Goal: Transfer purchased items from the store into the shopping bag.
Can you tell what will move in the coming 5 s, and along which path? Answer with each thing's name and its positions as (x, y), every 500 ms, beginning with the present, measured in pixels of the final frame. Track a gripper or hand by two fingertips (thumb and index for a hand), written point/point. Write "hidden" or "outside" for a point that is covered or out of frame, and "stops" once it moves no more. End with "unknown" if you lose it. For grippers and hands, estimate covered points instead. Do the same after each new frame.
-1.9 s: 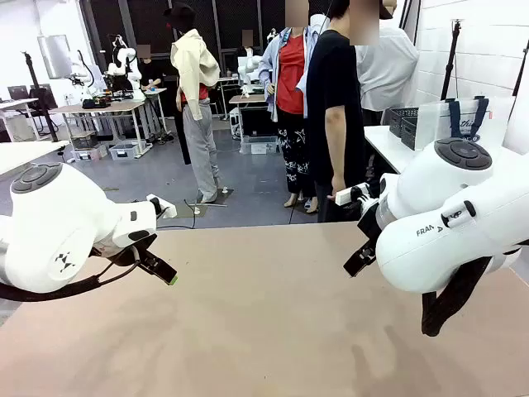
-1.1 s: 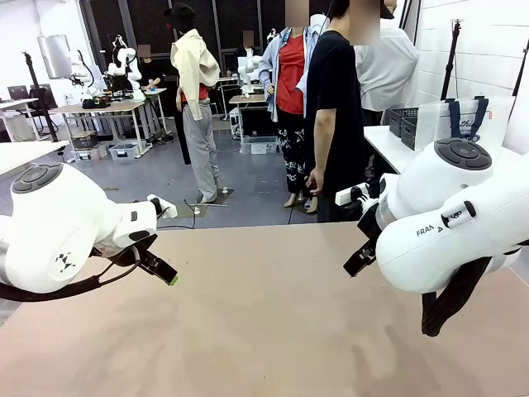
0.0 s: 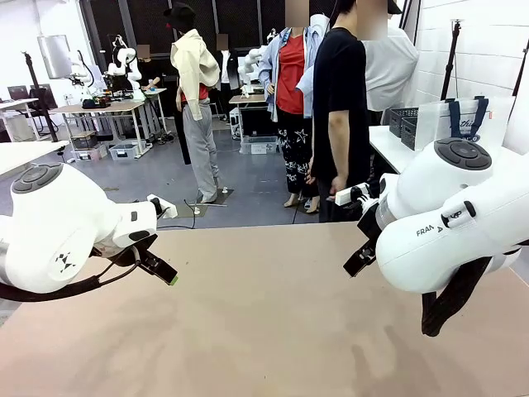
translucent tote bag with navy handles: (463, 127) (463, 127) (465, 127) (453, 119) (432, 109) (411, 126) (352, 157) (296, 189) (268, 227) (266, 241) (264, 244)
hand on the left: (329, 196)/(335, 200) (414, 145)/(416, 151) (420, 142)/(423, 147) (413, 135)/(416, 140) (387, 128)/(390, 136) (354, 135)/(356, 144) (318, 155)/(319, 165) (281, 173)/(281, 184) (252, 199)/(252, 212) (248, 216)/(246, 229) (247, 220)/(244, 234)
hand on the right: (312, 175)/(308, 183) outside outside (405, 127)/(412, 131) (402, 143)/(418, 145) outside outside (315, 205)/(326, 221) (294, 237)/(305, 254) (289, 251)/(299, 270) (288, 256)/(298, 277)
robot's left gripper: (174, 282)/(148, 267) (174, 282)/(148, 267) (174, 282)/(148, 267) (174, 282)/(148, 267) (174, 282)/(148, 267) (174, 282)/(148, 267) (174, 282)/(148, 267) (174, 282)/(148, 267) (175, 284)/(149, 268) (180, 284)/(156, 270) (173, 241)/(150, 233)
robot's right gripper: (376, 254)/(349, 274) (376, 254)/(349, 274) (376, 254)/(349, 274) (376, 254)/(349, 274) (376, 254)/(349, 274) (376, 254)/(349, 274) (376, 254)/(349, 274) (376, 254)/(349, 274) (375, 255)/(348, 275) (357, 267)/(331, 288) (360, 234)/(334, 254)

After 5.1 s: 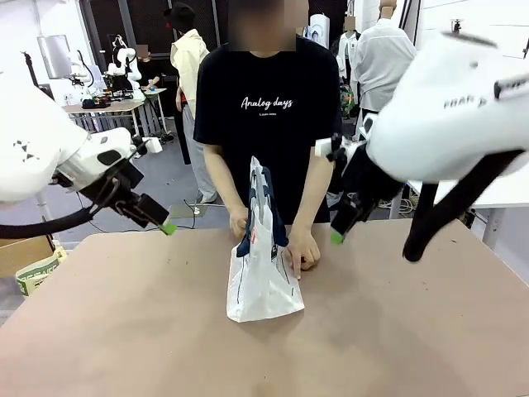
hand on the left: (247, 221)/(244, 235) (270, 197)/(257, 207) (276, 200)/(259, 204) (249, 200)/(246, 211) (245, 206)/(242, 216) outside outside (329, 215)/(325, 223) (344, 213)/(337, 219) (374, 211)/(363, 216) (394, 185)/(384, 193)
hand on the right: (288, 256)/(298, 278) (328, 218)/(343, 234) (348, 199)/(364, 209) (342, 203)/(354, 208) (342, 204)/(350, 211) outside outside outside (364, 141)/(359, 151) (397, 124)/(394, 138) outside
robot's left gripper: (173, 233)/(149, 226) (182, 192)/(158, 188) (188, 190)/(164, 185) (212, 187)/(180, 192) (227, 182)/(194, 190) (228, 182)/(194, 191) (246, 187)/(212, 198) (251, 185)/(217, 197) (246, 185)/(212, 197) (245, 190)/(211, 202) (246, 195)/(212, 207)
robot's right gripper: (359, 223)/(334, 242) (341, 171)/(314, 187) (340, 169)/(314, 185) (332, 155)/(301, 164) (315, 144)/(283, 151) (315, 146)/(283, 153) (306, 162)/(274, 165) (287, 164)/(256, 165) (280, 168)/(249, 168) (277, 178)/(245, 178) (280, 181)/(248, 180)

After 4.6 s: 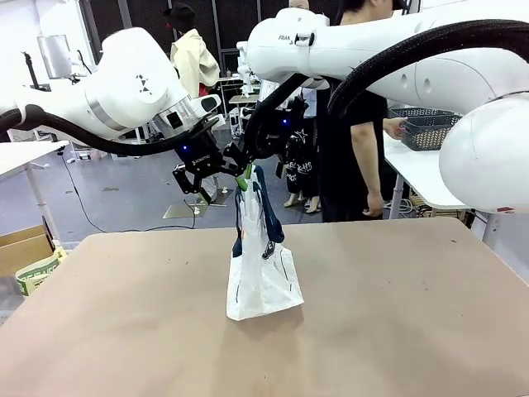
translucent tote bag with navy handles: (263, 245) (262, 244) (262, 244) (260, 241) (256, 234) (251, 234) (250, 242) stops
dark grey plastic basket: (438, 132) (437, 132) (437, 132) (435, 130) (434, 127) (429, 134) (414, 153) (399, 174) (394, 200) (403, 231) (409, 256)
brown spiral notebook: hidden hidden hidden hidden hidden hidden (405, 160) (389, 180) (382, 204) (388, 235) (392, 258)
hand on the left: (381, 210)/(369, 215) (398, 179)/(388, 188) (414, 148)/(407, 160) (424, 129)/(419, 143) (422, 129)/(416, 142) (406, 136)/(400, 148) (378, 150)/(373, 162) (355, 163)/(352, 179) (343, 178)/(341, 198) (347, 194)/(345, 218) (348, 207)/(346, 234)
hand on the right: (406, 120)/(403, 135) outside outside outside (397, 109)/(400, 114) (397, 110)/(393, 116) (394, 122)/(387, 127) (391, 138)/(384, 143) (393, 157)/(389, 161) (404, 180)/(407, 180) (410, 191)/(426, 196)
robot's left gripper: (245, 191)/(212, 203) (246, 196)/(213, 208) (242, 203)/(224, 210) (235, 206)/(232, 207) (219, 208)/(219, 208) (181, 214)/(181, 214) (168, 234)/(168, 234) (172, 229)/(172, 229) (185, 224)/(184, 224) (192, 219)/(192, 219) (193, 218)/(193, 218)
robot's right gripper: (277, 179)/(246, 179) (280, 181)/(249, 181) (272, 186)/(256, 186) (263, 187)/(262, 187) (281, 176)/(280, 176) (318, 183)/(318, 183) (321, 193)/(321, 193) (319, 193)/(319, 193) (308, 195)/(307, 195) stops

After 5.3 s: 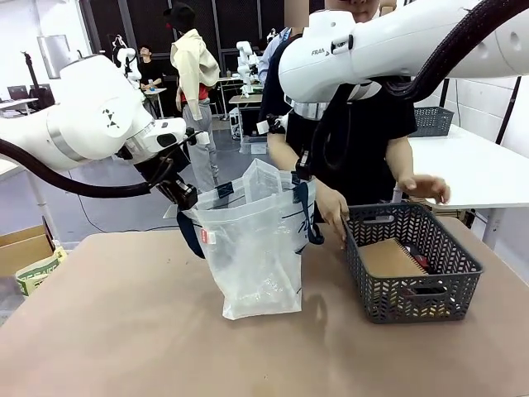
brown spiral notebook: (392, 264) (392, 261) (384, 241) (382, 232) (379, 222) (362, 180) (345, 137) (277, 125) (241, 117) (235, 155) (246, 223)
black stapler: (417, 263) (417, 263) (417, 263) (417, 263) (417, 263) (413, 265) (409, 267) (410, 233) (345, 162) (274, 133) (241, 153)
white marker with blue cap: hidden hidden hidden hidden hidden hidden (400, 258) (401, 217) hidden (265, 112) (250, 126)
hand on the left: (348, 213)/(345, 240) (355, 208)/(345, 218) (374, 205)/(378, 225) (368, 196)/(372, 213) (362, 187)/(367, 201) (335, 167)/(337, 178) (307, 146)/(307, 156) (257, 114)/(265, 130) (228, 91)/(223, 104) (224, 130)/(212, 137) (226, 159)/(225, 173)
hand on the right: (411, 185)/(440, 201) (400, 242)/(414, 248) (392, 207)/(394, 217) (401, 230)/(409, 240) (410, 252)/(423, 263) (406, 262)/(426, 268) (402, 272)/(429, 274) (398, 233)/(426, 242) (346, 153)/(348, 171) (277, 127)/(279, 148) (244, 150)/(257, 165)

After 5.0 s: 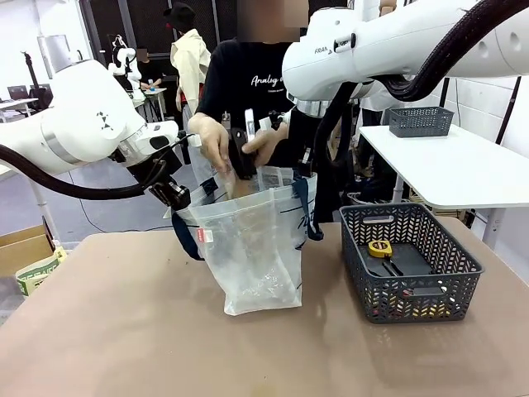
brown spiral notebook: (246, 223) (252, 255) stops
black stapler: (241, 153) (241, 189) (252, 283) stops
white marker with blue cap: (250, 126) (240, 160) (256, 286) stops
yellow tape measure: (379, 248) (379, 248) (379, 248) (379, 248) (379, 248) (390, 250) (395, 262) (398, 260) (400, 214) (331, 188) (263, 162)
black and yellow scissors: (383, 285) (383, 285) (383, 285) (383, 285) (383, 285) (383, 285) (380, 284) (380, 267) (360, 192) (302, 182) (243, 172)
black pen: (397, 272) (397, 272) (397, 272) (397, 272) (397, 272) (397, 272) (400, 274) (413, 280) (420, 233) (347, 209) (274, 185)
hand on the left: (226, 159)/(225, 173) (235, 156)/(239, 179) (236, 138)/(233, 167) (285, 141)/(283, 156) (350, 194)/(343, 206) (380, 256)/(369, 260) (380, 275)/(369, 276) (383, 257)/(372, 268) (350, 179)/(345, 194) (296, 166)/(288, 182) (241, 152)/(230, 169)
hand on the right: (244, 150)/(257, 165) (249, 173)/(259, 187) (241, 136)/(246, 173) (344, 188)/(352, 203) (383, 230)/(398, 242) (386, 254)/(407, 263) (386, 270)/(406, 274) (398, 274)/(419, 276) (408, 234)/(422, 237) (337, 199)/(349, 208) (266, 165)/(277, 179)

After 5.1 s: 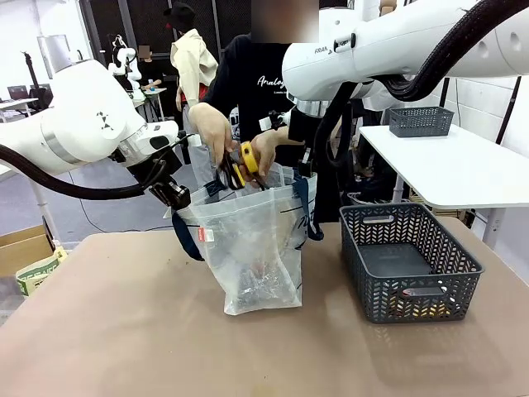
yellow tape measure: (249, 157) (270, 300) (272, 296) stops
black and yellow scissors: (231, 170) (241, 207) (260, 271) stops
black pen: (260, 180) (264, 280) stops
pink and black pen: (388, 312) (388, 312) (388, 312) (388, 312) (388, 312) (386, 308) (372, 275) (348, 195) (299, 164) (277, 148) (251, 197)
yellow utility knife: (424, 310) (424, 310) (424, 310) (424, 310) (424, 310) (424, 308) (420, 292) (412, 261) (405, 286) (404, 270) (318, 154)
hand on the left: (230, 149)/(219, 166) (246, 184)/(231, 198) (250, 136)/(240, 157) (355, 163)/(348, 171) (381, 273)/(370, 273) (377, 276)/(367, 274) (371, 260)/(365, 264) (350, 179)/(345, 198) (298, 158)/(296, 166) (274, 142)/(279, 153) (253, 154)/(243, 167)
hand on the right: (251, 158)/(262, 174) (247, 151)/(251, 165) (329, 136)/(326, 149) (403, 262)/(427, 272) (413, 270)/(434, 276) (410, 273)/(425, 282) (405, 280)/(421, 289) (388, 260)/(424, 272) (392, 279)/(405, 291) (393, 271)/(416, 279) (310, 157)/(315, 174)

